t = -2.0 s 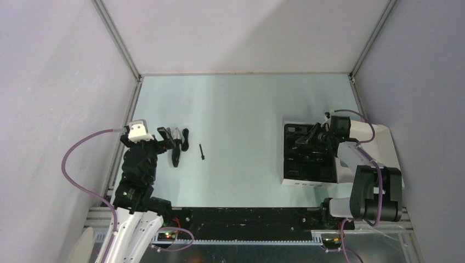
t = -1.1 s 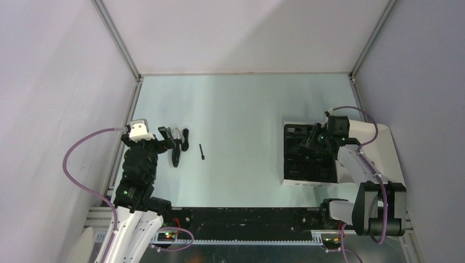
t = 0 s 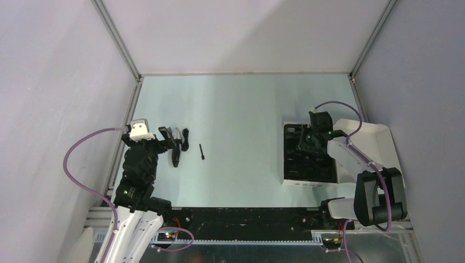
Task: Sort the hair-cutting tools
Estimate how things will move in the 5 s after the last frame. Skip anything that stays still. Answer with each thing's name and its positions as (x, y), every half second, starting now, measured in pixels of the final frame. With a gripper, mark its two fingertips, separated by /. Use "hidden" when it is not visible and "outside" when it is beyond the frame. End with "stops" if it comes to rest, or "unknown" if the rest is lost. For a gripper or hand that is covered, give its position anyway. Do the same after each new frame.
coiled black cable: (185, 139) (185, 139) (185, 139) (185, 139) (185, 139) (185, 139) (186, 139) (189, 139) (190, 139) (193, 139) (207, 130)
robot's left gripper: (146, 132)/(169, 127) (146, 132)/(169, 128) (148, 132)/(171, 128) (159, 135)/(180, 131) (181, 138)/(191, 136) (186, 135)/(193, 134) (184, 138)/(191, 138) (189, 136)/(192, 135) (188, 137)/(196, 137) (193, 139)/(193, 139) (207, 126)/(208, 126)
robot's right gripper: (297, 147)/(298, 148) (296, 139)/(299, 140) (294, 142)/(297, 143) (284, 136)/(295, 137) (274, 141)/(285, 140) (273, 144)/(284, 142) (272, 146)/(283, 145) (273, 146)/(284, 145) (273, 146)/(284, 146) (274, 146)/(284, 145) (267, 143)/(276, 142)

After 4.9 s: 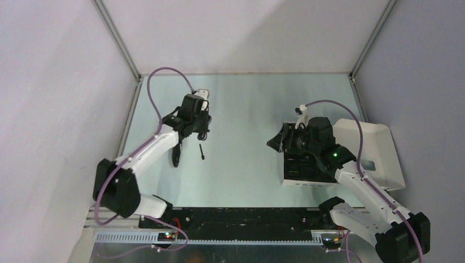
coiled black cable: (204, 129) (226, 138) (236, 144) (247, 144) (271, 133) (320, 125) (321, 131) (319, 131) stops
robot's left gripper: (206, 126)/(207, 126) (230, 136)/(231, 136) (242, 145)/(242, 146) (241, 144)/(243, 147) (210, 123)/(230, 134) (143, 128)/(167, 123) (130, 138)/(153, 128) (131, 138)/(154, 128) (131, 138)/(155, 128) (134, 137)/(158, 128) (151, 136)/(174, 131)
robot's right gripper: (268, 143)/(277, 142) (253, 141)/(260, 141) (244, 134)/(252, 134) (246, 137)/(246, 137) (280, 125)/(280, 125) (333, 120)/(333, 120) (335, 133)/(335, 133) (332, 135)/(332, 135) (328, 134)/(334, 142) (323, 132)/(332, 138) (301, 131)/(312, 134)

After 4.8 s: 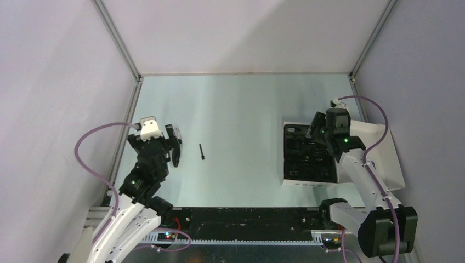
small black cleaning brush: (202, 152) (202, 152) hidden hidden hidden (201, 151) (201, 151) (201, 152) (203, 153) (204, 154) (208, 161)
robot's left gripper: (144, 135)/(168, 129) (165, 137)/(186, 134) (186, 147)/(201, 144) (198, 156)/(212, 152) (208, 154)/(220, 150) (211, 144)/(224, 141) (196, 148)/(207, 149) (195, 152)/(204, 153) (203, 156)/(205, 156) (205, 157)/(205, 157) (208, 164)/(208, 164)
robot's right gripper: (308, 131)/(319, 135) (291, 135)/(303, 136) (283, 140)/(294, 140) (282, 144)/(293, 144) (282, 145)/(293, 145) (283, 146)/(294, 146) (282, 146)/(294, 146) (282, 146)/(293, 145) (282, 147)/(293, 147) (280, 146)/(290, 146) (266, 147)/(275, 147)

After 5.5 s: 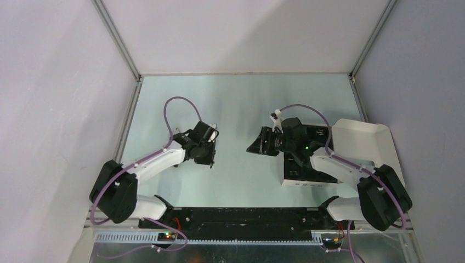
small black cleaning brush: (213, 160) (218, 156) (220, 156) (221, 158) (241, 144) (280, 138) (304, 136) (302, 136) stops
robot's left gripper: (212, 163)/(212, 163) (217, 161)/(217, 161) (219, 161)/(219, 161) (219, 161)/(219, 161) (193, 142)/(213, 144) (149, 141)/(170, 133) (136, 142)/(158, 131) stops
robot's right gripper: (247, 150)/(255, 151) (230, 146)/(237, 147) (221, 146)/(226, 147) (223, 148)/(223, 148) (241, 134)/(241, 134) (294, 126)/(294, 126) (308, 126)/(308, 126) (305, 125)/(305, 125) (302, 128)/(302, 128) (302, 129)/(303, 131) (304, 131)/(308, 133)

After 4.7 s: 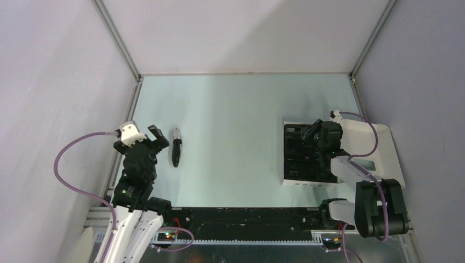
robot's left gripper: (136, 139)/(158, 129) (136, 139)/(158, 129) (137, 139)/(158, 129) (137, 139)/(158, 129) (137, 139)/(158, 129) (137, 139)/(159, 129) (138, 139)/(159, 129) (138, 139)/(160, 129) (149, 142)/(170, 134) (155, 153)/(175, 146) (158, 159)/(178, 151)
robot's right gripper: (303, 130)/(306, 132) (306, 134)/(311, 136) (305, 130)/(307, 131) (302, 134)/(302, 134) (301, 135)/(301, 135) (299, 128)/(300, 128) (295, 134)/(296, 134) (294, 133)/(295, 133) (289, 117)/(302, 118) (290, 122)/(304, 122) (286, 126)/(300, 125)

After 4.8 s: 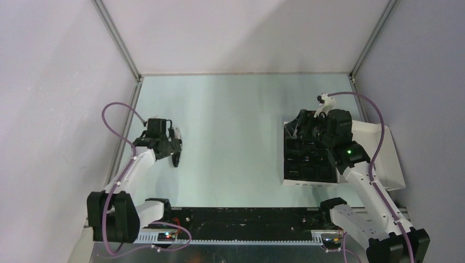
black and silver hair clipper: (177, 147) (177, 147) (178, 147) (181, 147) (189, 145) (201, 141) (212, 136) (220, 133) (223, 133) (226, 133) (230, 134)
robot's left gripper: (155, 158)/(175, 150) (167, 156)/(183, 150) (176, 155)/(186, 151) (181, 156)/(188, 154) (186, 156)/(193, 155) (204, 148)/(210, 147) (212, 146)/(216, 144) (218, 140)/(221, 139) (222, 140)/(224, 139) (225, 140)/(226, 139) (218, 137)/(224, 135)
robot's right gripper: (286, 125)/(300, 125) (285, 127)/(300, 126) (285, 127)/(299, 126) (285, 127)/(299, 126) (281, 128)/(295, 127) (259, 132)/(270, 131) (243, 134)/(253, 137) (236, 124)/(244, 129) (230, 119)/(235, 123) (229, 120)/(231, 122) (248, 117)/(250, 119)

